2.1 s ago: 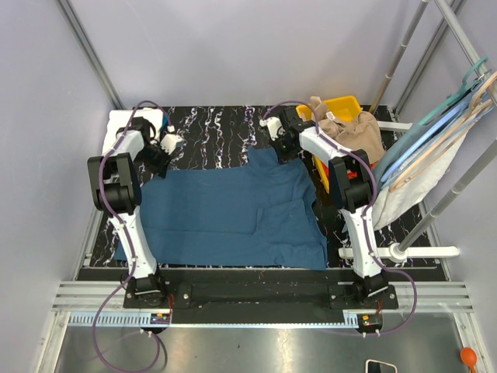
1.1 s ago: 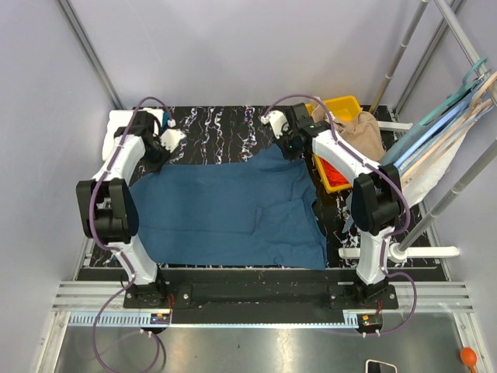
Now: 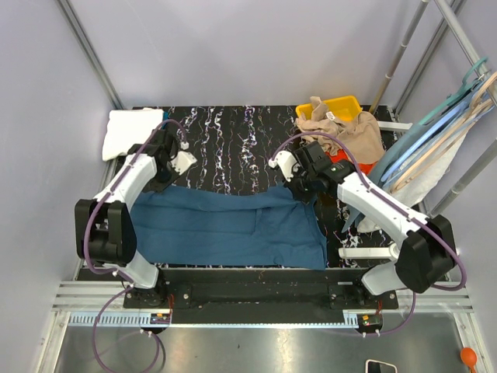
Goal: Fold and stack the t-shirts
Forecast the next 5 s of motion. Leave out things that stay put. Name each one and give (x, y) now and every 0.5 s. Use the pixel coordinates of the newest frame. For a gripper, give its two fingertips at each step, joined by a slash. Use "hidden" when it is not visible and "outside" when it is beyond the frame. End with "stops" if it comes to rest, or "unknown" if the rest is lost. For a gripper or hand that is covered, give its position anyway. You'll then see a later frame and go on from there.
robot's left gripper: (157, 191)/(158, 192) (154, 201)/(157, 205) (153, 209)/(158, 217) (149, 217)/(154, 225) (147, 216)/(152, 224) (154, 203)/(159, 211) (156, 203)/(162, 210) (157, 203)/(162, 210) (158, 203)/(163, 210) (157, 203)/(162, 210) (161, 199)/(167, 207)
robot's right gripper: (295, 197)/(295, 197) (298, 208)/(298, 208) (297, 219)/(297, 219) (305, 237)/(306, 235) (298, 237)/(305, 220) (291, 231)/(298, 216) (290, 223)/(292, 219) (291, 225)/(291, 225) (288, 251)/(288, 251) (290, 275)/(290, 252) (287, 255)/(290, 230)

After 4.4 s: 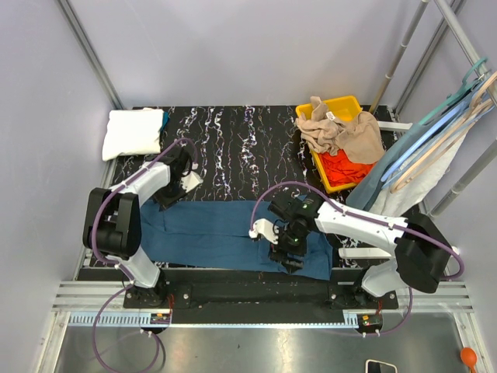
blue t-shirt: (231, 236) (232, 236) (232, 236) (232, 235) (232, 231) (231, 227) (230, 224) (229, 222) stops
robot's left gripper: (157, 203)/(162, 210) (159, 200)/(166, 208) (163, 201)/(169, 209) (159, 207)/(164, 214) (157, 207)/(162, 214) (154, 206)/(159, 214) (153, 208)/(158, 215) (148, 214)/(153, 221) (141, 216)/(146, 223) (135, 194)/(148, 204) (145, 207)/(155, 214)
robot's right gripper: (290, 273)/(290, 255) (289, 260)/(291, 236) (284, 250)/(288, 225) (284, 249)/(289, 224) (285, 245)/(290, 222) (285, 235)/(291, 212) (284, 233)/(290, 211) (284, 233)/(290, 211) (283, 229)/(290, 207) stops

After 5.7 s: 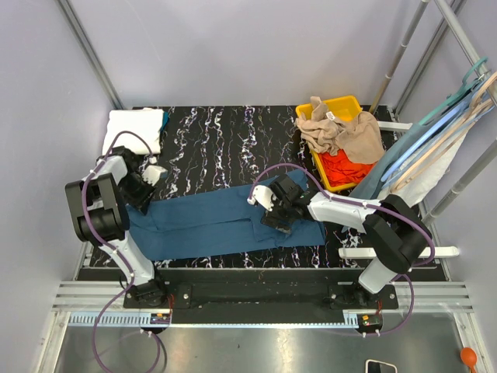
blue t-shirt: (225, 221) (225, 221) (224, 219) (224, 219) (224, 219) (226, 219) (226, 218) (227, 218) (220, 209) (213, 195) (214, 180)
robot's left gripper: (141, 210)/(146, 213) (142, 212)/(142, 212) (139, 221)/(139, 221) (131, 232)/(131, 232) (115, 223)/(126, 232) (119, 207)/(140, 223) (134, 206)/(153, 222) (143, 211)/(160, 227) (145, 211)/(159, 230) (151, 201)/(159, 223) (167, 183)/(172, 206)
robot's right gripper: (281, 227)/(288, 205) (281, 227)/(288, 206) (280, 226)/(287, 205) (280, 225)/(287, 205) (280, 225)/(287, 204) (283, 223)/(291, 201) (281, 214)/(290, 190) (282, 218)/(291, 196) (272, 199)/(281, 177) (267, 166)/(274, 146) (271, 152)/(277, 131)

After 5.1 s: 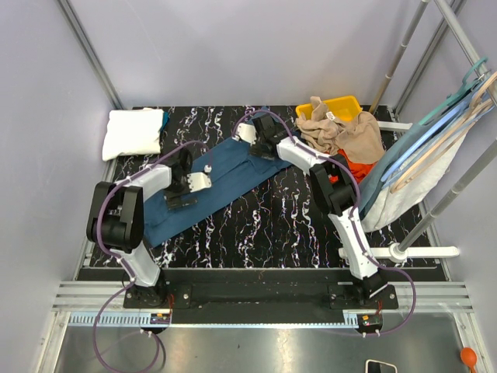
blue t-shirt: (214, 179) (217, 176) (221, 176) (226, 181) (232, 185) (239, 185) (245, 184) (253, 184) stops
robot's left gripper: (168, 183)/(173, 206) (176, 181)/(181, 204) (186, 183)/(188, 208) (205, 191)/(203, 216) (218, 198)/(212, 222) (232, 198)/(228, 223) (242, 195)/(242, 220) (251, 199)/(255, 224) (250, 193)/(256, 219) (234, 165)/(247, 191) (169, 150)/(192, 167)
robot's right gripper: (271, 151)/(277, 130) (272, 143)/(276, 122) (268, 141)/(273, 120) (261, 142)/(269, 122) (256, 142)/(261, 121) (257, 128)/(264, 108) (255, 126)/(262, 106) (256, 123)/(263, 103) (256, 123)/(265, 104) (267, 113)/(280, 92) (276, 192)/(284, 168)

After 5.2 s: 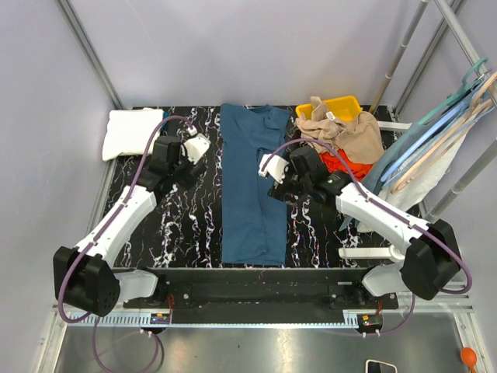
blue t-shirt: (254, 184) (254, 184) (254, 184) (254, 184) (252, 184) (251, 185) (252, 192) (252, 180) (253, 171) (253, 166) (253, 164)
robot's left gripper: (170, 158)/(192, 176) (189, 191)/(205, 211) (189, 183)/(205, 203) (186, 179)/(203, 199) (185, 182)/(201, 202) (183, 187)/(198, 207) (179, 183)/(196, 201) stops
robot's right gripper: (282, 195)/(292, 171) (290, 230)/(296, 207) (273, 263)/(274, 241) (261, 262)/(262, 240) (258, 262)/(257, 241) (252, 246)/(252, 246) (256, 258)/(256, 258) (254, 222)/(254, 222) (260, 191)/(260, 191) (261, 182)/(261, 182) (260, 180)/(260, 179)

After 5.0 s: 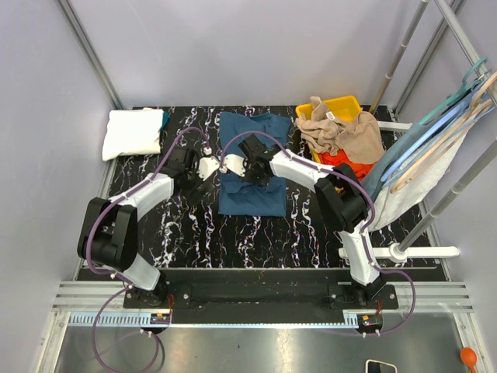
blue t-shirt: (253, 165) (253, 162) (253, 162) (253, 162) (253, 162) (253, 162) (253, 162) (253, 162) (253, 162) (253, 169) (254, 180)
robot's left gripper: (181, 180)/(197, 198) (180, 179)/(196, 198) (180, 179)/(197, 197) (182, 179)/(199, 197) (199, 173)/(215, 190) (214, 189)/(228, 205) (219, 196)/(231, 212) (226, 201)/(231, 209) (227, 202)/(231, 208) (229, 207)/(229, 207) (219, 234)/(219, 234)
robot's right gripper: (260, 181)/(260, 181) (260, 178)/(263, 163) (260, 168)/(264, 153) (266, 155)/(272, 138) (275, 184)/(288, 163) (281, 213)/(292, 193) (280, 211)/(291, 192) (278, 215)/(288, 196) (276, 215)/(283, 203) (279, 209)/(279, 209) (279, 240)/(279, 240)

